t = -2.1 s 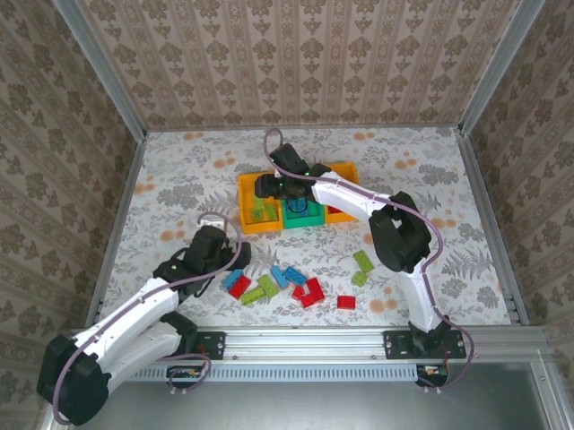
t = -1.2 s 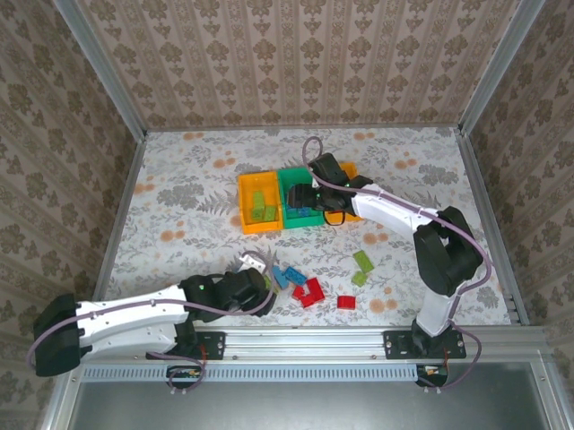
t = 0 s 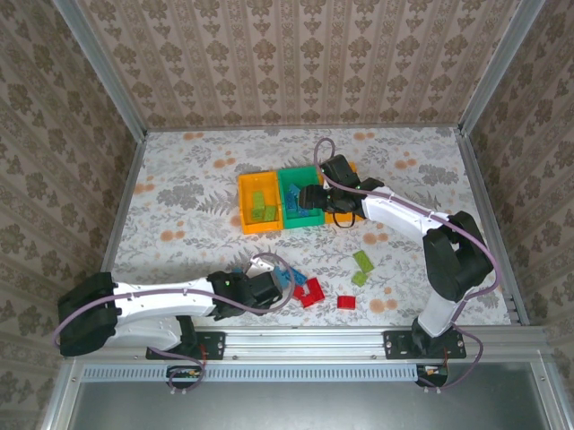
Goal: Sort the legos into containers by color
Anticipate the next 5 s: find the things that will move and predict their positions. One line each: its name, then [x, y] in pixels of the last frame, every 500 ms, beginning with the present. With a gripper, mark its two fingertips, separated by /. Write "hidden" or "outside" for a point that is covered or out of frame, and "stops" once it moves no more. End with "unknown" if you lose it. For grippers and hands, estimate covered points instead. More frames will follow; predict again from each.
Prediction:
blue lego brick: [235, 275] hidden hidden hidden hidden hidden hidden [237, 269] [239, 261] [283, 248] [338, 237]
long red lego brick: hidden hidden hidden hidden [246, 282] [248, 278] [248, 273] [249, 269] stops
robot's left gripper: [244, 284]/[265, 295] [242, 273]/[264, 281] [239, 272]/[260, 279] [222, 273]/[245, 278] [219, 274]/[240, 275] [226, 271]/[242, 271] [231, 266]/[240, 265] [234, 257]/[241, 257] [235, 253]/[241, 253] [259, 219]/[264, 220] [298, 190]/[301, 190]
robot's right gripper: [305, 200]/[327, 202] [306, 200]/[328, 203] [307, 200]/[329, 202] [307, 201]/[329, 204] [309, 200]/[331, 203] [310, 200]/[332, 203] [311, 198]/[333, 201] [312, 199]/[335, 202] [317, 202]/[339, 205] [331, 204]/[354, 209] [341, 231]/[364, 234]

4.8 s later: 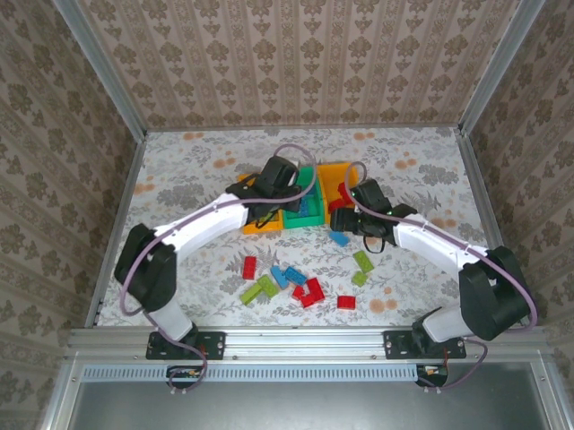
blue lego brick: [338, 237] hidden [387, 240] hidden hidden hidden [306, 202] stops
long green lego brick: [363, 262] [363, 262] [363, 262] [363, 262] [363, 262] [363, 262] [363, 262] [363, 262] [363, 262] [338, 232] [292, 211]
robot's left gripper: [291, 194]/[294, 195] [293, 190]/[299, 191] [273, 197]/[297, 203] [264, 210]/[291, 218] [250, 222]/[279, 230] [241, 235]/[271, 242] [241, 238]/[271, 245] [240, 241]/[270, 248] [232, 240]/[263, 246] [225, 241]/[256, 245] [212, 250]/[243, 248]
robot's right gripper: [336, 221]/[359, 224] [344, 236]/[369, 238] [375, 233]/[400, 240] [378, 243]/[388, 245] [323, 195]/[333, 195] [301, 197]/[313, 197] [317, 211]/[341, 210] [353, 255]/[378, 252] [355, 262]/[374, 259] [347, 247]/[356, 246] [275, 191]/[283, 191]

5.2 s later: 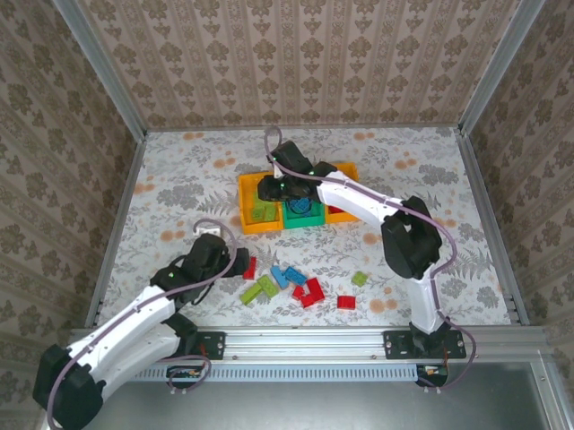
long green lego brick: [251, 294] [251, 294] hidden hidden hidden hidden hidden hidden hidden [271, 204] [271, 203]
robot's left gripper: [210, 256]/[242, 254] [222, 275]/[252, 274] [231, 288]/[258, 292] [234, 290]/[258, 296] [245, 289]/[252, 291] [249, 255]/[256, 257] [256, 202]/[263, 202] [259, 191]/[265, 191] [261, 192]/[278, 195] [250, 188]/[277, 192] [237, 199]/[266, 203]
robot's right gripper: [262, 192]/[270, 192] [253, 194]/[272, 195] [256, 195]/[277, 196] [261, 192]/[283, 193] [282, 199]/[304, 200] [314, 213]/[339, 213] [340, 249]/[363, 252] [345, 266]/[368, 270] [348, 273]/[371, 279] [350, 279]/[369, 284] [348, 272]/[358, 273]

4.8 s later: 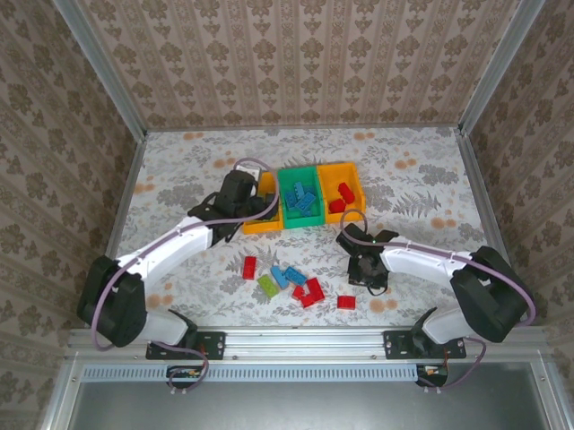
long red lego brick: [249, 268] [249, 268] [249, 268] [249, 268] [249, 268] hidden hidden hidden hidden hidden [343, 186]
robot's left gripper: [244, 195]/[271, 199] [229, 211]/[259, 214] [205, 234]/[236, 231] [216, 244]/[246, 243] [229, 255]/[257, 256] [234, 267]/[257, 269] [235, 267]/[256, 268] [237, 265]/[251, 266] [240, 263]/[250, 263] [292, 204]/[301, 206] [338, 180]/[346, 182]
robot's right gripper: [357, 281]/[367, 283] [310, 245]/[320, 245] [258, 203]/[267, 203] [250, 196]/[263, 197] [249, 199]/[270, 200] [293, 202]/[315, 206] [348, 215]/[378, 221] [378, 237]/[409, 246] [378, 248]/[409, 258] [371, 254]/[398, 265] [359, 268]/[386, 277]

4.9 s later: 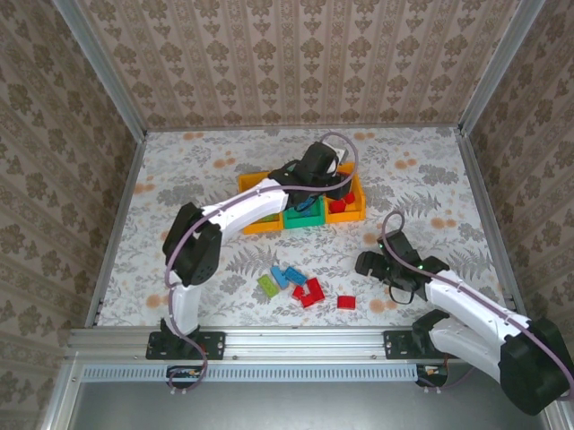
long red lego brick: [343, 182] [343, 198] stops
short red lego brick: [346, 302] [346, 302] [346, 302] [346, 302] [346, 302] [346, 301] [345, 300] [347, 273] [349, 245] [341, 197] [338, 192]
robot's left gripper: [337, 181]/[345, 184] [329, 179]/[345, 181] [315, 187]/[341, 191] [306, 198]/[333, 205] [296, 209]/[324, 216] [291, 210]/[318, 217] [286, 211]/[314, 217] [279, 213]/[307, 219] [267, 216]/[296, 222] [251, 239]/[280, 245] [253, 247]/[282, 254]
robot's right gripper: [362, 265]/[389, 274] [350, 279]/[378, 283] [346, 289]/[375, 291] [344, 290]/[369, 306] [338, 294]/[357, 318] [338, 288]/[352, 312] [342, 288]/[353, 307] [345, 296]/[352, 306] [349, 247]/[356, 255] [340, 186]/[349, 189] [335, 183]/[357, 186]

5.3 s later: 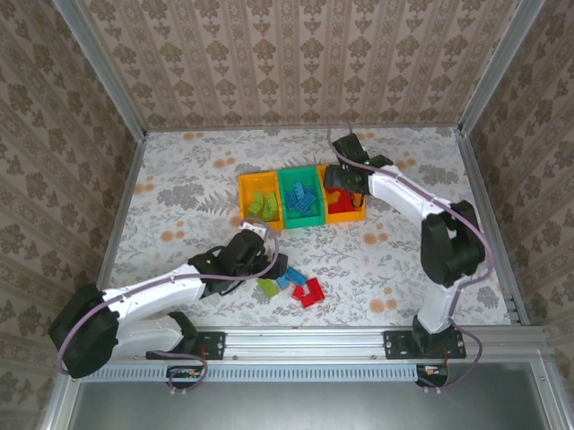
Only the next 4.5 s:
light blue lego brick: [280, 277] [280, 277] hidden hidden hidden hidden hidden hidden hidden [303, 200]
long green lego brick: [268, 286] [268, 286] [268, 286] [268, 286] [268, 286] [268, 286] [257, 297] stops
robot's left gripper: [252, 252]/[281, 259] [236, 251]/[266, 254] [214, 257]/[245, 253] [211, 264]/[242, 258] [210, 265]/[241, 259] [210, 265]/[241, 259] [210, 266]/[240, 260] [211, 266]/[241, 259] [216, 272]/[246, 266] [226, 291]/[257, 284]
robot's right gripper: [331, 180]/[356, 183] [295, 230]/[316, 220] [270, 273]/[286, 259] [270, 275]/[282, 264] [268, 276]/[280, 266] [269, 276]/[280, 266] [272, 277]/[280, 269] [280, 260]/[287, 255] [302, 190]/[309, 190] [297, 179]/[313, 179]

